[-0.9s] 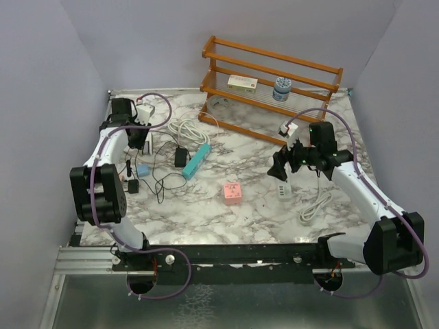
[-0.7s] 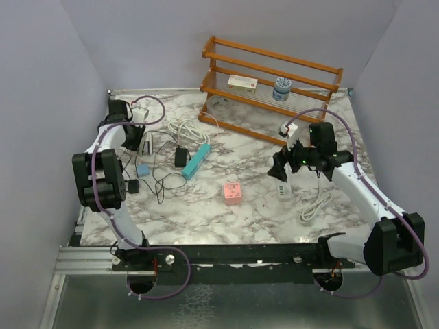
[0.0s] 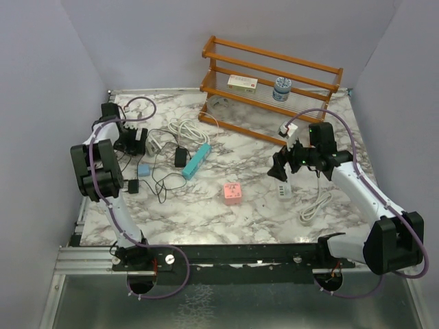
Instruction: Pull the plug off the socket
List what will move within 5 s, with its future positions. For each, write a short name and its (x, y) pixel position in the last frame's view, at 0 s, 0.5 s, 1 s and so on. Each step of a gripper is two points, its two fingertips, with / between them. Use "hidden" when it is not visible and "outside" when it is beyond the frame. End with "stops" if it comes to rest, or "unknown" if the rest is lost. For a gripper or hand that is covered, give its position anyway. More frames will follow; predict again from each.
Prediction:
teal power strip: (196, 161) (196, 161) (197, 161) (213, 166) (238, 172) (242, 174) (242, 174) (242, 174) (242, 170) (243, 166) (243, 166)
robot's left gripper: (125, 150)/(144, 153) (135, 129)/(156, 136) (189, 150)/(203, 162) (216, 163)/(221, 168) (247, 170)/(249, 174) (242, 158)/(251, 169) (222, 148)/(231, 162) (194, 139)/(207, 155) (192, 138)/(205, 154) (191, 140)/(204, 155) (173, 126)/(193, 139)
robot's right gripper: (268, 173)/(281, 157) (268, 173)/(280, 157) (268, 173)/(281, 157) (269, 173)/(283, 157) (273, 171)/(288, 157) (274, 171)/(289, 156) (271, 177)/(281, 158) (250, 183)/(250, 162) (244, 174)/(245, 166) (246, 172)/(252, 152) (263, 149)/(280, 129)

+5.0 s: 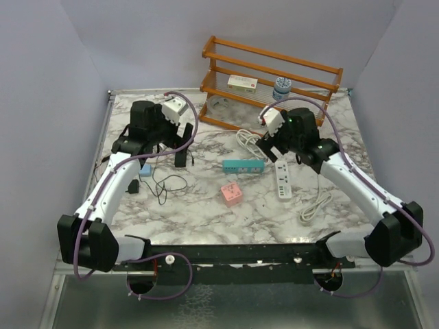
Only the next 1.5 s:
robot's left gripper: (174, 127)/(193, 140) (149, 122)/(175, 129) (140, 120)/(167, 127) (142, 122)/(168, 130)
robot's right gripper: (263, 150)/(279, 129) (299, 133)/(326, 124) (304, 133)/(332, 124) (303, 134)/(331, 124)

